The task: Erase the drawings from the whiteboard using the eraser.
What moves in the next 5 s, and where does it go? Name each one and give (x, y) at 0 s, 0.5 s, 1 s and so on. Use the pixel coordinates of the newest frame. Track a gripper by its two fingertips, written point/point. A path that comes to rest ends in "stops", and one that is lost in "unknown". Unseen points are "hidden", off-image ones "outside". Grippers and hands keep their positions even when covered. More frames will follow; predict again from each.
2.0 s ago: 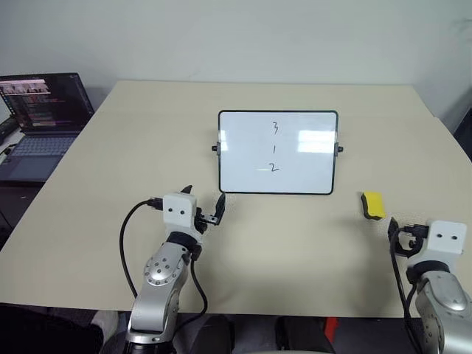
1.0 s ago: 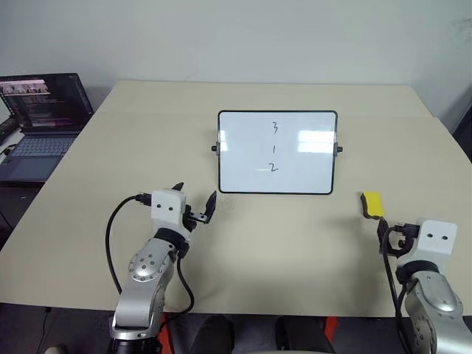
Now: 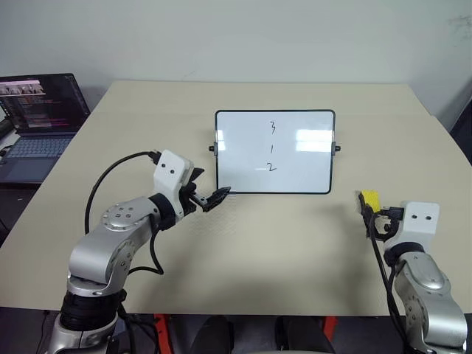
yellow and black eraser: (370, 204) (370, 204) (370, 204) (370, 204) (370, 204) (371, 203) (371, 201) (372, 186) (365, 200) (364, 203) (364, 204)
left gripper: (204, 170)/(231, 187) (205, 167)/(231, 185) (207, 148)/(235, 168) (207, 146)/(236, 166) (205, 147)/(234, 167) (204, 148)/(234, 167) (204, 148)/(233, 167) (204, 147)/(234, 167) stops
right gripper: (367, 204)/(405, 206) (363, 199)/(401, 201) (363, 201)/(402, 203) (360, 201)/(397, 201) (357, 196)/(391, 196) (359, 195)/(386, 196) (361, 198)/(380, 197) (361, 183)/(381, 183) (355, 197)/(374, 196) stops

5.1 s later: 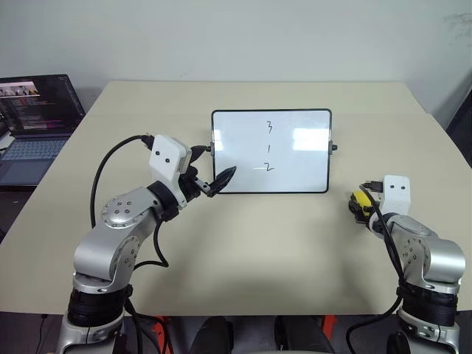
yellow and black eraser: (364, 204) (364, 204) (356, 183) (347, 158) (337, 132) (306, 120) (285, 113) (276, 115) (274, 117) (270, 123) (268, 129)
left gripper: (208, 146)/(237, 166) (208, 146)/(237, 166) (209, 147)/(237, 168) (210, 148)/(237, 170) (211, 150)/(237, 173) (207, 154)/(235, 175) (206, 156)/(234, 176) (205, 156)/(233, 176) (205, 156)/(233, 176) (204, 154)/(233, 175) (205, 152)/(234, 173)
right gripper: (352, 199)/(374, 199) (353, 199)/(372, 199) (346, 181)/(365, 179) (337, 158)/(355, 153) (329, 136)/(346, 128) (299, 125)/(315, 115) (278, 119)/(293, 107) (271, 121)/(285, 108) (269, 123)/(283, 111) (265, 129)/(278, 117) (263, 134)/(276, 122)

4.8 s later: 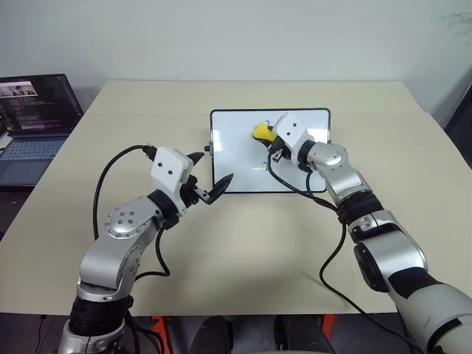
yellow and black eraser: (265, 134) (272, 120) (277, 115) (271, 128) (272, 132) (284, 124) (301, 133) (310, 144) (311, 143) (292, 144) (276, 138)
left gripper: (204, 153)/(234, 173) (205, 151)/(235, 172) (206, 151)/(235, 172) (208, 149)/(236, 170) (208, 149)/(236, 170) (210, 150)/(239, 171) (211, 152)/(240, 173) (211, 152)/(240, 173) (212, 151)/(240, 173) (213, 153)/(241, 174) (213, 155)/(241, 176)
right gripper: (260, 140)/(272, 128) (267, 125)/(281, 114) (272, 122)/(285, 110) (265, 134)/(278, 122) (267, 138)/(280, 126) (277, 129)/(292, 118) (293, 138)/(308, 128) (303, 149)/(319, 138) (303, 147)/(319, 137) (286, 148)/(300, 137) (270, 143)/(283, 131)

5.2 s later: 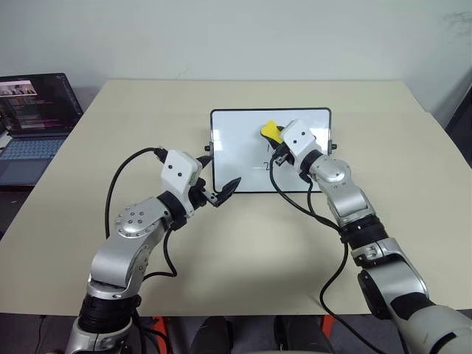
yellow and black eraser: (273, 133) (271, 136) (270, 143) (268, 149) (274, 145) (281, 140) (291, 148) (298, 156) (305, 163) (288, 152) (272, 149)
right gripper: (266, 138)/(280, 127) (265, 141)/(279, 130) (264, 147)/(277, 136) (262, 153)/(274, 142) (268, 149)/(282, 138) (275, 145)/(289, 134) (284, 153)/(299, 142) (291, 160)/(306, 150) (299, 167)/(313, 157) (281, 157)/(295, 146) (266, 154)/(280, 143)

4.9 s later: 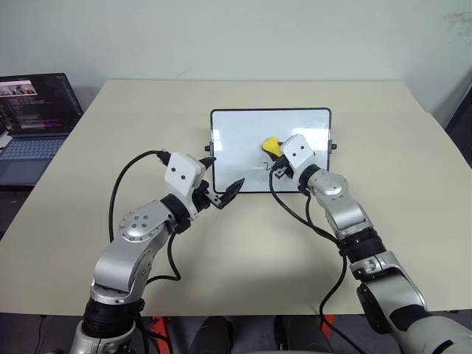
yellow and black eraser: (274, 148) (266, 154) (263, 175) (270, 170) (269, 148) (274, 145) (279, 153) (284, 160) (337, 162) (352, 175) (355, 191)
right gripper: (268, 153)/(281, 142) (261, 159)/(274, 148) (258, 180)/(269, 169) (265, 175)/(277, 163) (264, 153)/(276, 141) (268, 150)/(281, 140) (273, 158)/(286, 147) (277, 165)/(291, 155) (329, 164)/(347, 158) (342, 175)/(361, 170) (346, 189)/(364, 186)

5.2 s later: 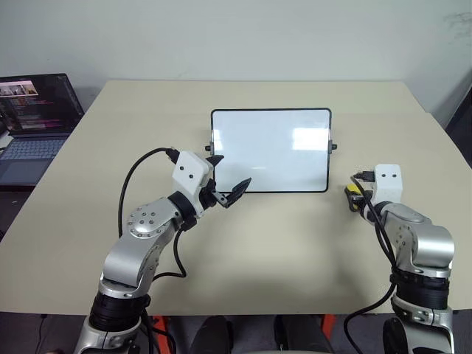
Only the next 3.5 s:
left gripper: (224, 156)/(251, 178) (224, 156)/(251, 178) (223, 160)/(250, 182) (221, 171)/(247, 191) (218, 181)/(245, 201) (225, 202)/(249, 223) (189, 204)/(219, 217) (164, 209)/(198, 214)
right gripper: (347, 195)/(366, 192) (342, 194)/(371, 192) (340, 195)/(376, 193) (345, 200)/(382, 198) (350, 205)/(387, 202) (352, 215)/(390, 212) (355, 218)/(393, 216) (360, 221)/(398, 222)

